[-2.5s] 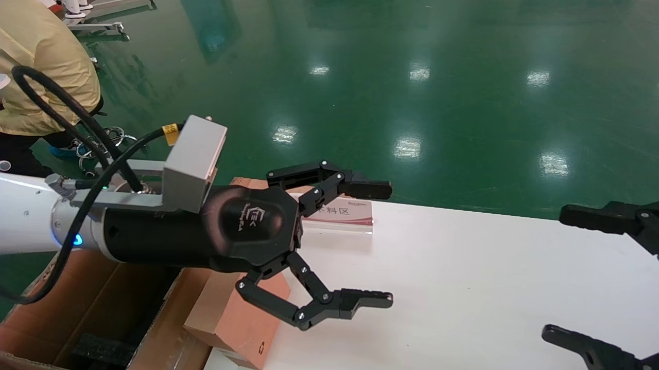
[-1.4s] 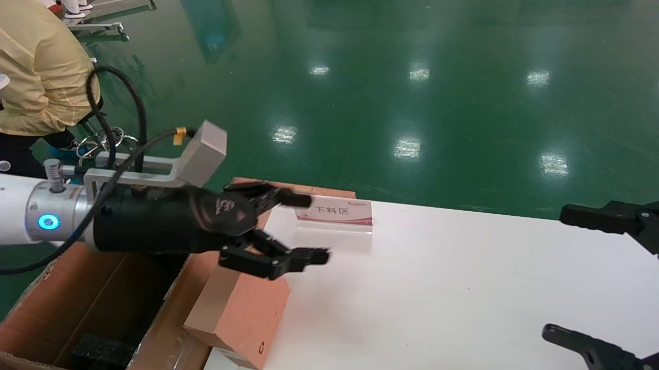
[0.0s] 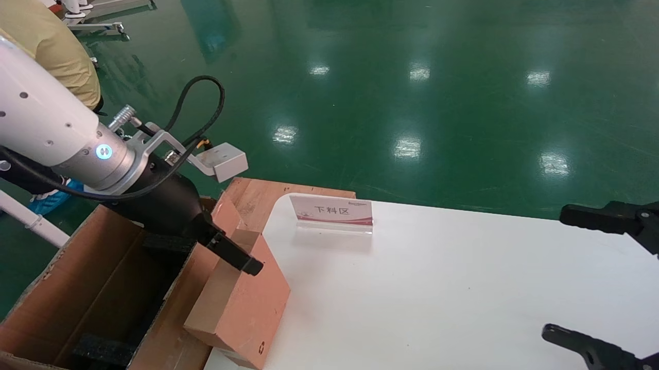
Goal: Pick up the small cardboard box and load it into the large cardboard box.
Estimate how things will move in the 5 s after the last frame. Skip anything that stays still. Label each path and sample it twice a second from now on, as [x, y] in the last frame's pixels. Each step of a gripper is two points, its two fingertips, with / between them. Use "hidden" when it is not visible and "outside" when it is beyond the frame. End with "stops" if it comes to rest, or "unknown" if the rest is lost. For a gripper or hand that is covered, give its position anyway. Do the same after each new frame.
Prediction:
small cardboard box: [240, 301] [240, 301] [240, 301] [239, 300] [237, 300] [236, 300] [235, 299] [233, 298] [183, 255] [120, 201] [81, 220]
robot's left gripper: [263, 272]/[238, 241] [248, 271]/[221, 242] [254, 282]/[228, 254] [249, 295]/[222, 267] [242, 306]/[216, 277] [242, 305]/[217, 277] [241, 303]/[221, 281] [240, 283]/[230, 272] [226, 156]/[219, 149] [140, 133]/[131, 125] [84, 214]/[76, 209]
robot's right gripper: [630, 349]/[639, 236] [630, 349]/[639, 236] [630, 349]/[639, 236] [630, 349]/[639, 236] [630, 349]/[639, 236] [628, 347]/[638, 237] [617, 330]/[626, 244] [605, 301]/[609, 261] [603, 285]/[604, 274] stops

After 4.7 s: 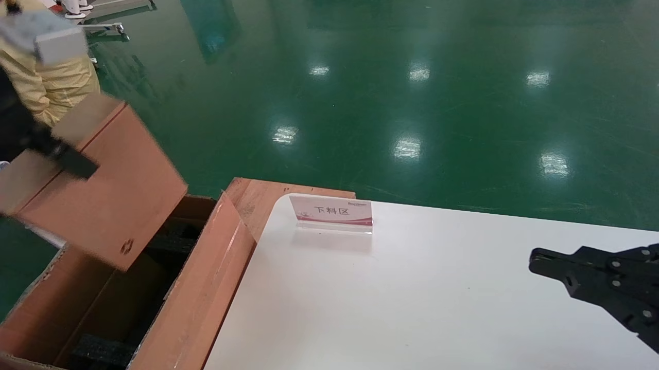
small cardboard box: [95, 180] [79, 237] [74, 279] [74, 275] [76, 268] [76, 267] [72, 272] [70, 275] [71, 270] [75, 258] [83, 271]
robot's left gripper: [108, 173]/[99, 166] [80, 232]/[73, 228] [77, 264]/[71, 261] [81, 265]/[76, 262] [86, 260]/[81, 257] [83, 258]/[79, 255] [78, 264]/[73, 261] [76, 265]/[72, 262] [81, 255]/[76, 253] [84, 245]/[79, 242] [88, 261]/[84, 258]
robot's right gripper: [603, 282]/[604, 277] [603, 288]/[605, 271] [608, 311]/[615, 254] [622, 338]/[631, 240] [630, 349]/[639, 236] stops

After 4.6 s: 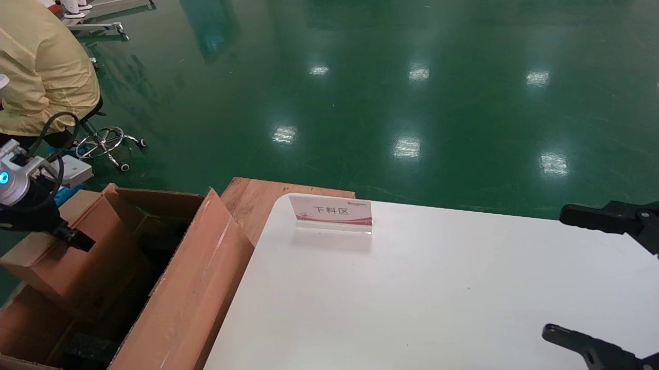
small cardboard box: [75, 258] [84, 274] [92, 279] [107, 288] [141, 311] stops
robot's left gripper: [84, 248]/[80, 245] [88, 262]/[84, 259] [90, 262]/[82, 258] [95, 264]/[74, 253] [133, 219]/[107, 196] [200, 167]/[178, 135] [265, 196]/[248, 162] [335, 238]/[323, 198] [389, 275]/[383, 219] [402, 304]/[404, 217] [391, 313]/[396, 212]

